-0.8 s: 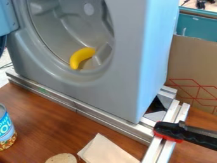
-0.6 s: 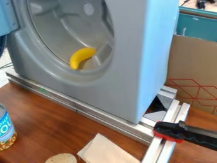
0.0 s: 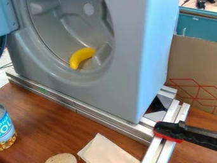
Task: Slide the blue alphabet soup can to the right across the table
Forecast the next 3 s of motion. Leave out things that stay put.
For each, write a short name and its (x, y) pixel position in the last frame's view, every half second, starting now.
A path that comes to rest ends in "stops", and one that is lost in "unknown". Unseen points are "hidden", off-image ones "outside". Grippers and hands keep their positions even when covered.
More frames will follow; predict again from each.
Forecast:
blue alphabet soup can: (1, 127) (1, 127) (1, 127) (3, 128) (10, 133) (18, 138) (22, 141)

